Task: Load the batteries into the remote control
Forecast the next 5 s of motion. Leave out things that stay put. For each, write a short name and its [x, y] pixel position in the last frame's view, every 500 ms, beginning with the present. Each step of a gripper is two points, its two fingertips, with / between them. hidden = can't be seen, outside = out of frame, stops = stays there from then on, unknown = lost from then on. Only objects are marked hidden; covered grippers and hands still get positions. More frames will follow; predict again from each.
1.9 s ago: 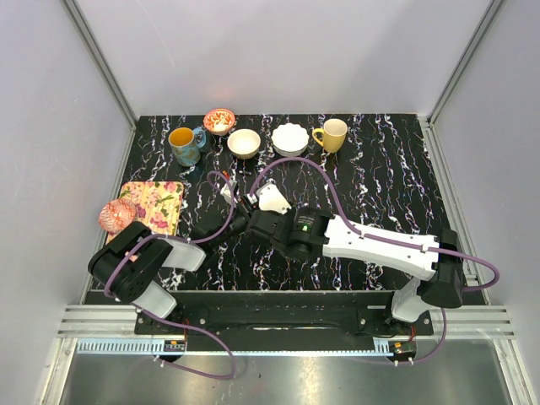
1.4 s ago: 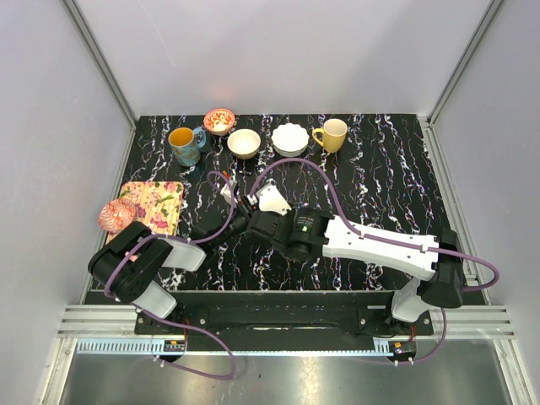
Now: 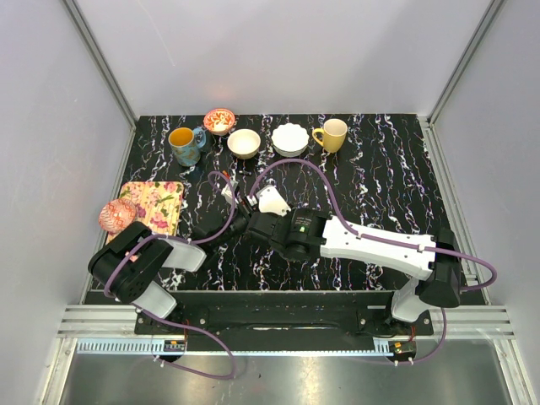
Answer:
white remote control: hidden hidden hidden [283, 225] [281, 223] [279, 220] [277, 218] stops
purple battery: hidden hidden hidden [294, 238] [292, 235] [290, 232] [289, 231] stops
left gripper: [280, 221]/[275, 229] [281, 220]/[276, 228] [282, 219]/[276, 227] [286, 214]/[278, 224] [283, 211]/[275, 222] [281, 207]/[273, 219] [280, 205]/[272, 217] stops
right gripper: [271, 238]/[274, 241] [270, 237]/[273, 240] [277, 235]/[280, 238] [318, 230]/[319, 235] [304, 225]/[307, 230] [295, 225]/[298, 230] [296, 223]/[299, 228] [295, 224]/[298, 228] [295, 221]/[297, 226] [292, 221]/[295, 228] [290, 222]/[294, 232]

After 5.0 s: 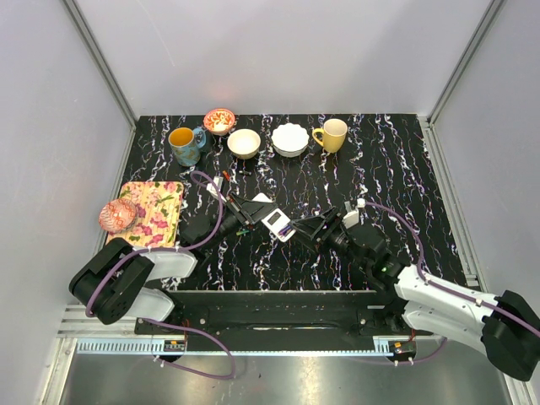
white remote control: [274, 217] [273, 216] [274, 215] [274, 215] [274, 215] [273, 215] [274, 213] [274, 210] [274, 207] [273, 205] [272, 202]
purple battery: [286, 230] [285, 229] [286, 227] [286, 227] [285, 227] [285, 227] [286, 225] [286, 223] [287, 220] [285, 218] [283, 216]
left gripper: [277, 204]/[269, 216] [276, 203]/[268, 215] [276, 203]/[268, 214] [276, 202]/[268, 214] [275, 202]/[268, 214] [275, 202]/[268, 214] [276, 200]/[269, 212] [277, 197]/[269, 210] [278, 194]/[269, 207] [277, 191]/[269, 205] [277, 189]/[268, 202]
right gripper: [290, 222]/[294, 232] [288, 223]/[292, 233] [292, 215]/[294, 221] [293, 215]/[295, 222] [291, 219]/[295, 229] [290, 219]/[294, 232] [290, 217]/[294, 231] [289, 215]/[293, 229] [289, 214]/[292, 227] stops

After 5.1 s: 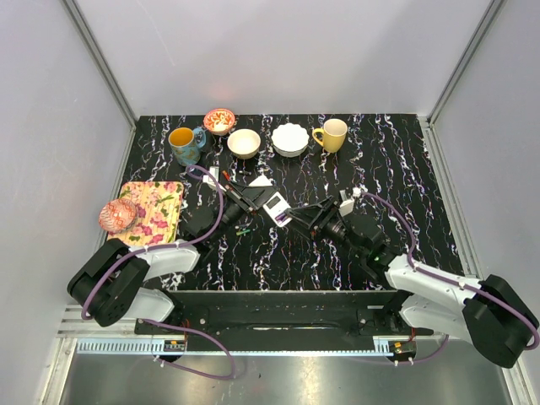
white remote control: [272, 201] [272, 201] [272, 202] [268, 205] [255, 219] [246, 235] [246, 237] stops
purple battery: [283, 216] [283, 216] [283, 217] [280, 219] [265, 235] [255, 252] [255, 254] stops
white battery cover: hidden hidden hidden hidden [329, 227] hidden hidden [327, 227] [317, 228] stops
left gripper: [277, 188]/[268, 202] [277, 189]/[269, 202] [277, 189]/[268, 202] [273, 191]/[265, 205] [262, 206]/[253, 218] [254, 222]/[245, 234] [254, 224]/[245, 236] stops
right gripper: [285, 211]/[289, 224] [287, 213]/[290, 220] [290, 211]/[293, 216] [296, 208]/[299, 213] [317, 221]/[322, 227] [319, 234]/[332, 237] [320, 230]/[333, 232] [320, 228]/[333, 231] [313, 224]/[324, 233] [314, 223]/[326, 224] [315, 233]/[326, 229]

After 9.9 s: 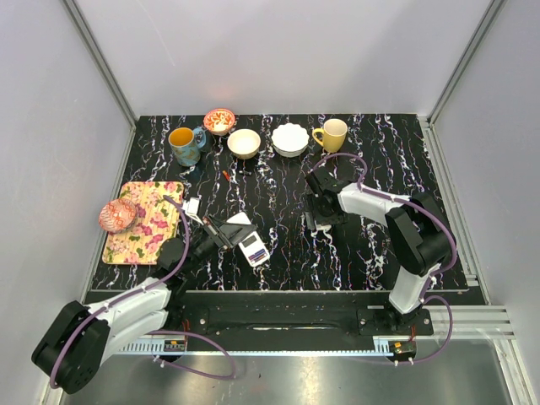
white remote control: [249, 239] [252, 242] [253, 243] [253, 243] [253, 242] [253, 242] [252, 242] [256, 239] [269, 231] [276, 224] [277, 222]
purple battery: [257, 255] [260, 258] [261, 258] [262, 258] [262, 257] [262, 257] [261, 257] [265, 254] [277, 245] [284, 239] hidden
left gripper: [256, 226]/[247, 238] [259, 229]/[250, 241] [261, 230]/[251, 241] [261, 230]/[251, 241] [261, 230]/[251, 241] [261, 230]/[251, 240] [260, 229]/[251, 240] [264, 226]/[255, 238] [274, 220]/[266, 230] [280, 213]/[273, 224] [282, 211]/[275, 222]
right gripper: [310, 228]/[332, 224] [312, 230]/[332, 224] [314, 230]/[332, 224] [315, 229]/[332, 224] [316, 228]/[332, 224] [316, 228]/[332, 224] [316, 228]/[332, 225] [318, 233]/[332, 230] [310, 242]/[319, 239] [299, 247]/[307, 242] [293, 247]/[301, 242]

